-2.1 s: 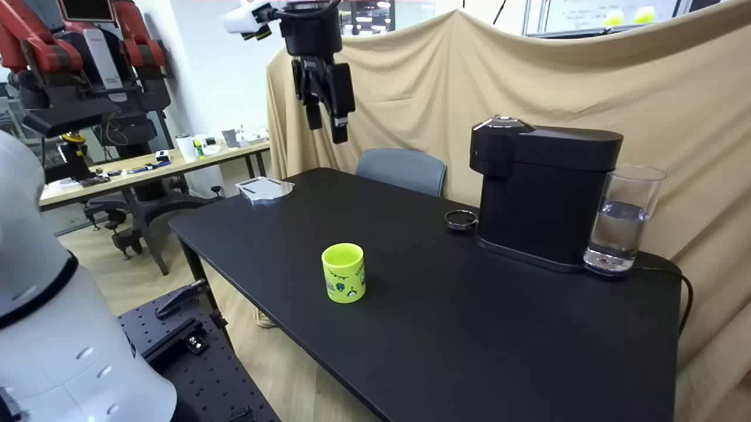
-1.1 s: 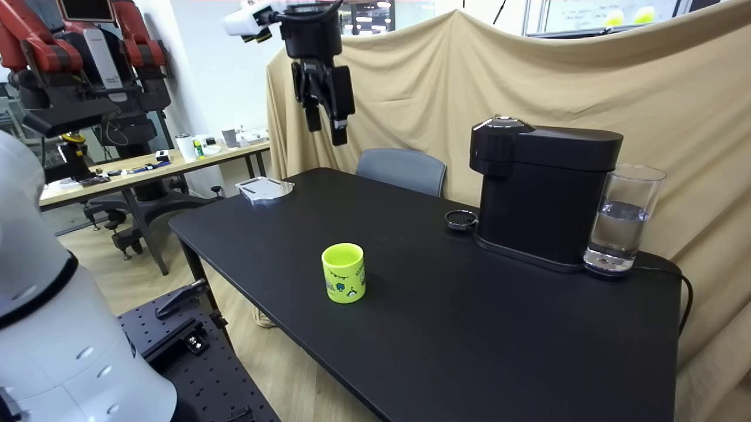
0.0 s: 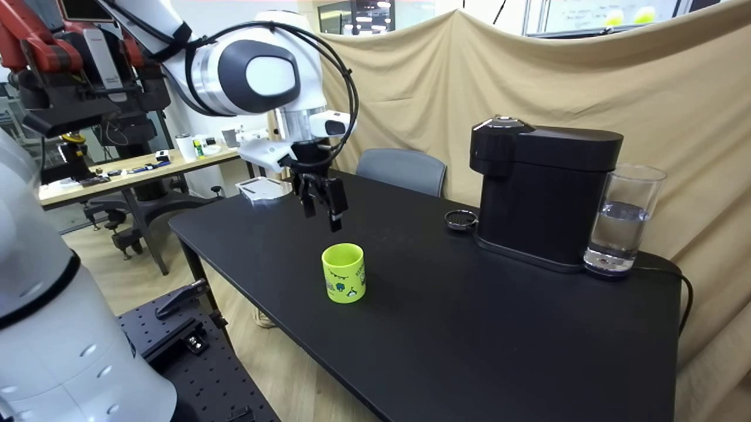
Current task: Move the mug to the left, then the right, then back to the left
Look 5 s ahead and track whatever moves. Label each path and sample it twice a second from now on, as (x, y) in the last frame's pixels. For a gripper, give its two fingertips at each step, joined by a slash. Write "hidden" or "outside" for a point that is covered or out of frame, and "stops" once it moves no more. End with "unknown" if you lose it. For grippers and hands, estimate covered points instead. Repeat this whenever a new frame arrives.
lime green mug: (344, 273) (344, 273) (344, 273) (344, 273) (346, 271) (356, 263) (360, 253) (358, 241) stops
gripper: (337, 228)/(313, 215) (338, 234)/(314, 221) (341, 256)/(315, 243) (344, 263)/(320, 254) (342, 262)/(332, 258) (342, 262)/(339, 261) (353, 232)/(350, 232) (347, 231)/(345, 230) (357, 230)/(345, 227) (362, 217)/(336, 213) (356, 201)/(327, 198)

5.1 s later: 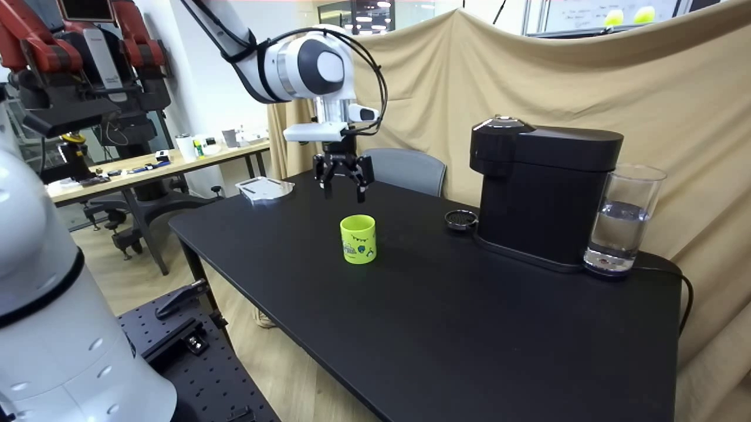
lime green mug: (358, 239) (358, 239) (358, 239) (358, 239) (358, 239) (358, 239) (359, 240) (363, 239) (382, 236) (390, 237) (398, 237)
gripper: (361, 201)/(331, 198) (373, 217)/(343, 211) (376, 225)/(348, 219) (380, 226)/(352, 219) (390, 232)/(362, 225) (382, 240)/(365, 236) (375, 239)/(372, 239) (375, 239)/(371, 239) (399, 234)/(396, 233) (415, 238)/(412, 236) (426, 239)/(415, 233)

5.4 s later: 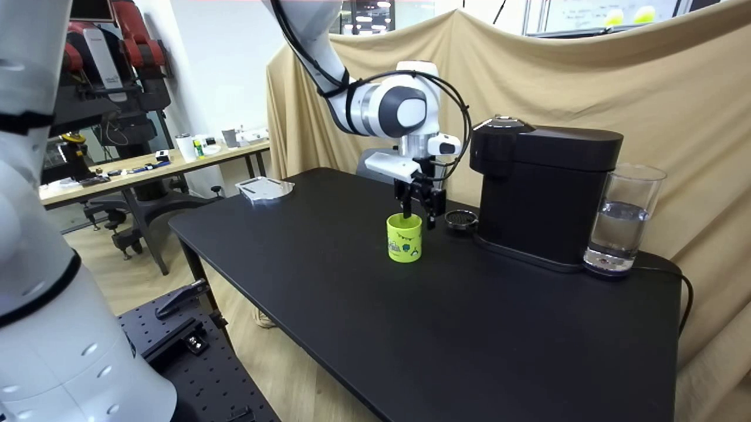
lime green mug: (404, 238) (404, 238) (404, 238) (404, 238) (404, 238) (404, 238) (403, 238) (401, 236) (398, 233) (386, 233) (355, 237)
gripper: (431, 228)/(409, 218) (414, 199)/(384, 196) (407, 206)/(371, 211) (411, 209)/(376, 216) (411, 209)/(376, 216) (406, 211)/(372, 218) (402, 223)/(370, 226) (398, 230)/(383, 231) (393, 230)/(390, 230) (374, 224)/(370, 224) (339, 230)/(336, 231)

